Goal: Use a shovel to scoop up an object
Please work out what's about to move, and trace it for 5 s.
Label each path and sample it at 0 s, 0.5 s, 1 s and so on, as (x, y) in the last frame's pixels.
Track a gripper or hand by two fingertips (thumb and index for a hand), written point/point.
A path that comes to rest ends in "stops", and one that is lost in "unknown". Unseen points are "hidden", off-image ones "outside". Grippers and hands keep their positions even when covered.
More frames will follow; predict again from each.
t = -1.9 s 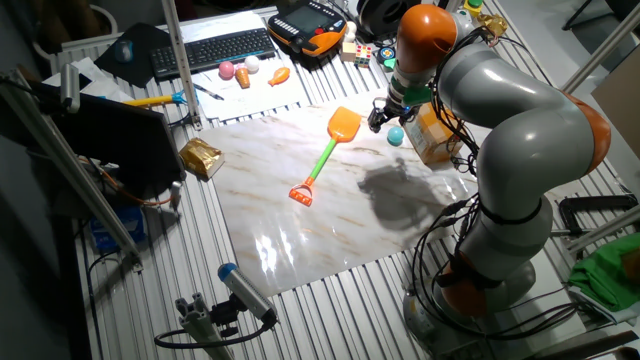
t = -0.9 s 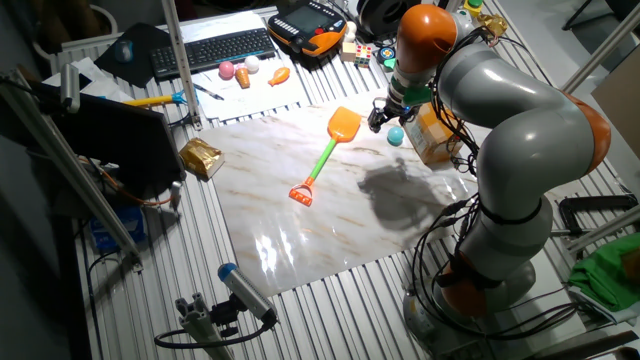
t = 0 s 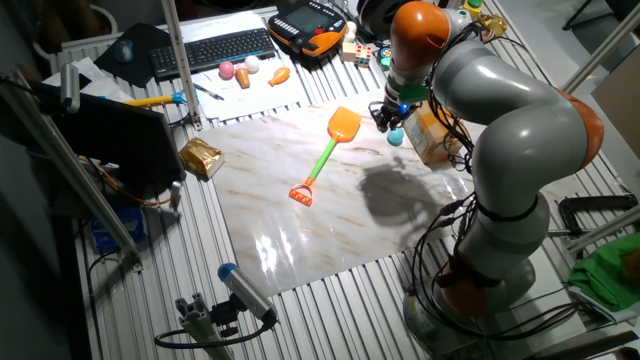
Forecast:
robot gripper: (383, 132)/(392, 130) (384, 131)/(389, 130) (377, 133)/(381, 132) (367, 138)/(371, 137) (363, 141)/(367, 140) (356, 146)/(360, 145) (352, 149)/(356, 148) stops

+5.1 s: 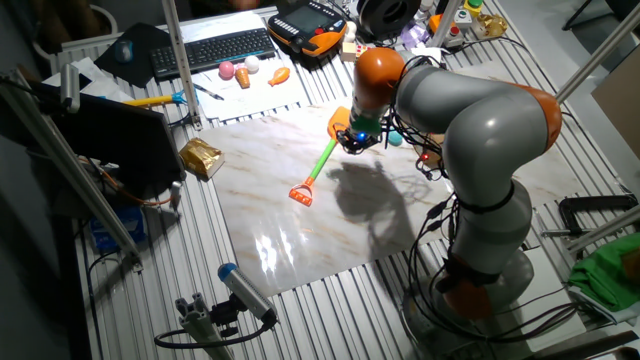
robot gripper: (349, 153)/(353, 152) (350, 154)/(354, 153) (342, 151)/(352, 152) (328, 146)/(346, 151) (322, 147)/(344, 153) (318, 148)/(341, 155) (317, 148)/(339, 156) (316, 149)/(338, 158) stops

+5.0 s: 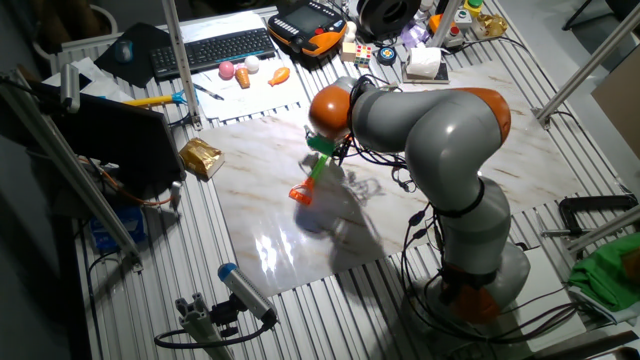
orange and green toy shovel: (326, 154) (326, 154) (326, 154) (326, 154) (327, 155) (328, 154) (329, 151) (331, 149) (333, 143) (335, 140) (338, 138)
robot gripper: (314, 152)/(336, 162) (314, 153)/(336, 163) (315, 155)/(335, 164) (318, 156)/(331, 163) (320, 158)/(329, 162) (322, 156)/(329, 160) (326, 151)/(332, 156) (329, 146)/(334, 152) (332, 140)/(336, 148) (334, 138)/(337, 146) (336, 136)/(339, 144)

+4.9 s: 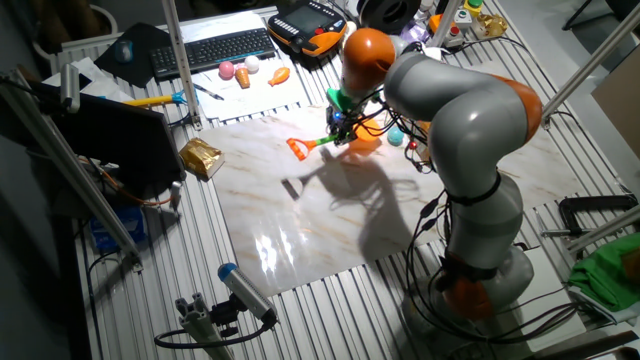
orange and green toy shovel: (337, 138) (340, 138) (342, 139) (344, 139) (345, 139) (348, 139) (350, 139) (352, 139) (355, 139) (357, 139) (360, 137)
robot gripper: (336, 136)/(339, 144) (338, 136)/(340, 144) (340, 136)/(341, 144) (342, 136)/(342, 144) (344, 136)/(344, 144) (347, 136)/(347, 144) (350, 136)/(350, 144) (352, 136)/(352, 144) (355, 137)/(355, 145) (358, 137)/(359, 145) (361, 135)/(361, 143)

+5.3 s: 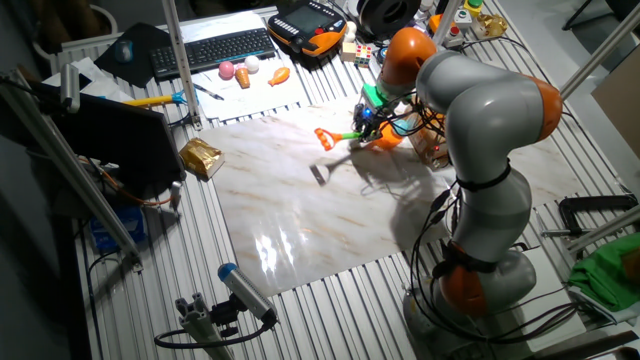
orange and green toy shovel: (361, 136) (363, 136) (362, 136) (355, 137) (349, 138) (341, 141) (332, 145) (324, 149) (324, 151) stops
turquoise ball: (401, 127) (402, 128) (399, 127) (390, 127) (381, 127) (371, 127) (360, 128) (350, 128) stops
robot gripper: (362, 134)/(363, 142) (363, 134)/(364, 142) (362, 134)/(364, 142) (356, 135)/(358, 142) (350, 136)/(352, 143) (342, 138)/(345, 145) (333, 142)/(338, 149) (324, 146)/(330, 152) stops

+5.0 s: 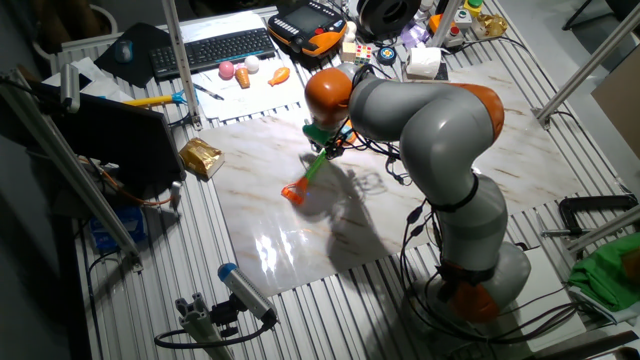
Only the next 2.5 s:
robot gripper: (323, 151)/(330, 156) (325, 144)/(337, 151) (327, 137)/(345, 146) (332, 134)/(351, 142) (337, 132)/(355, 140) (339, 130)/(357, 138)
human hand: outside outside outside (222, 13)/(219, 22) (230, 17)/(228, 26) (243, 23)/(244, 33)

